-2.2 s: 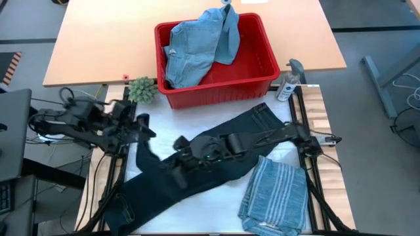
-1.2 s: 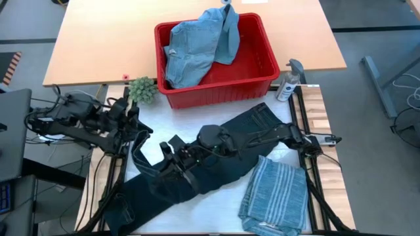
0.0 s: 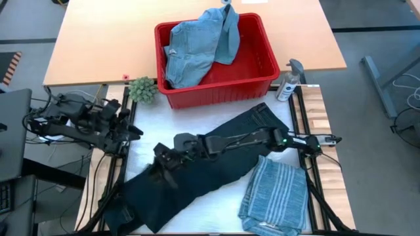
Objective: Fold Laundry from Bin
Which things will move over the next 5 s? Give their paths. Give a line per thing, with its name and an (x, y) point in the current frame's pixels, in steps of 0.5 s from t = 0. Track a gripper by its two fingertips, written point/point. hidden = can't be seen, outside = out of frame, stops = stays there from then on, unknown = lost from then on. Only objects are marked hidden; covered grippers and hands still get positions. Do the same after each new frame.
robot's left gripper: (144, 133)/(141, 137) (147, 144)/(148, 149) (150, 156)/(151, 161) (146, 163)/(148, 167) (148, 167)/(149, 171) (146, 169)/(149, 176) (147, 167)/(150, 174) (149, 168)/(151, 173) (149, 173)/(149, 174) (147, 176)/(147, 176) (123, 165)/(123, 165)
robot's right gripper: (145, 184)/(144, 177) (190, 186)/(188, 178) (219, 201)/(216, 188) (220, 203)/(218, 191) (220, 203)/(218, 191) (221, 205)/(218, 193) (220, 205)/(218, 193) (220, 205)/(217, 193) (220, 205)/(217, 193) (211, 188)/(214, 177) (201, 184)/(206, 175)

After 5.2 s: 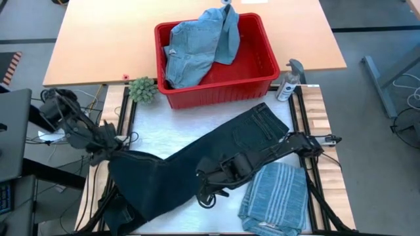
robot's left gripper: (114, 161)/(114, 161) (103, 166)/(103, 166) (99, 156)/(99, 156) (86, 154)/(86, 154) (73, 157)/(73, 157) (67, 162)/(67, 162) (66, 166)/(66, 166) (74, 171)/(74, 171) (91, 173)/(91, 173) (101, 180)/(101, 180) (104, 182)/(102, 188)
robot's right gripper: (201, 182)/(206, 174) (211, 174)/(217, 167) (215, 170)/(222, 164) (219, 168)/(225, 163) (218, 165)/(225, 160) (214, 168)/(222, 163) (212, 171)/(217, 168) (210, 178)/(214, 174) (209, 178)/(213, 174) (194, 166)/(198, 164) (191, 161)/(195, 158)

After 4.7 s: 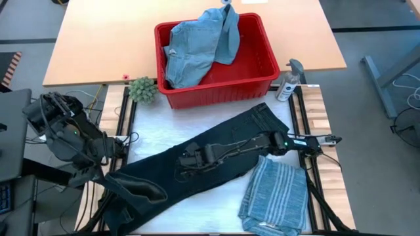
robot's left gripper: (104, 183)/(104, 184) (94, 185)/(91, 193) (106, 159)/(103, 166) (111, 156)/(107, 164) (115, 154)/(111, 162) (117, 154)/(114, 162) (117, 154)/(114, 162) (118, 153)/(114, 162) (119, 152)/(115, 160) (122, 148)/(118, 157) (122, 147)/(119, 156)
robot's right gripper: (194, 164)/(198, 161) (180, 163)/(184, 160) (165, 178)/(168, 175) (164, 186)/(169, 181) (167, 180)/(174, 176) (164, 179)/(171, 175) (161, 185)/(168, 181) (160, 184)/(160, 184) (154, 195)/(154, 195) (154, 210)/(155, 206) (172, 208)/(174, 204)

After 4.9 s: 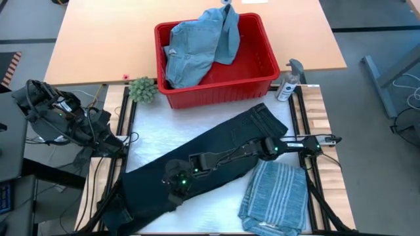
robot's left gripper: (122, 147)/(119, 156) (122, 147)/(119, 156) (123, 146)/(120, 155) (123, 146)/(120, 155) (123, 146)/(120, 155) (123, 146)/(120, 155) (123, 146)/(120, 155) (131, 190)/(124, 201) (137, 187)/(137, 197) (167, 182)/(167, 191) (165, 168)/(165, 177)
robot's right gripper: (169, 211)/(171, 207) (184, 199)/(182, 192) (181, 197)/(180, 189) (183, 195)/(182, 187) (182, 190)/(182, 188) (183, 196)/(183, 195) (183, 199)/(184, 191) (188, 206)/(188, 196) (225, 196)/(227, 184) (231, 191)/(233, 180) (243, 210)/(243, 198)

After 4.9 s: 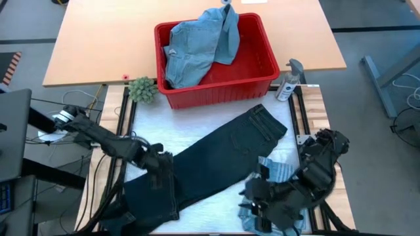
robot's left gripper: (166, 168)/(166, 176) (163, 170)/(163, 178) (162, 179)/(160, 185) (166, 187)/(166, 187) (184, 173)/(184, 173) (199, 150)/(199, 150) (212, 151)/(212, 151) (217, 141)/(217, 141) (207, 143)/(208, 148) (194, 134)/(193, 141) (154, 156)/(148, 164)
robot's right gripper: (239, 205)/(240, 194) (243, 209)/(244, 198) (239, 203)/(240, 192) (239, 203)/(240, 193) (239, 203)/(240, 192) (237, 200)/(239, 190) (235, 198)/(237, 188) (234, 197)/(237, 187) (232, 179)/(237, 171) (218, 160)/(223, 155) (186, 182)/(187, 178)

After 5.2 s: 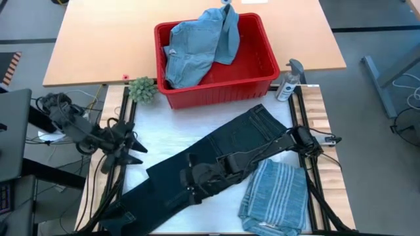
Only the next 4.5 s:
robot's left gripper: (148, 152)/(143, 162) (146, 155)/(141, 165) (144, 157)/(140, 167) (144, 157)/(140, 167) (144, 156)/(140, 167) (144, 156)/(140, 167) (144, 156)/(140, 167) (144, 156)/(140, 167) (148, 156)/(143, 167) (147, 172)/(141, 183)
robot's right gripper: (175, 184)/(175, 180) (173, 212)/(171, 202) (167, 217)/(165, 203) (170, 215)/(167, 202) (174, 205)/(172, 194) (173, 199)/(173, 198) (175, 207)/(175, 206) (178, 214)/(177, 208) (173, 203)/(174, 192) (182, 190)/(183, 187)

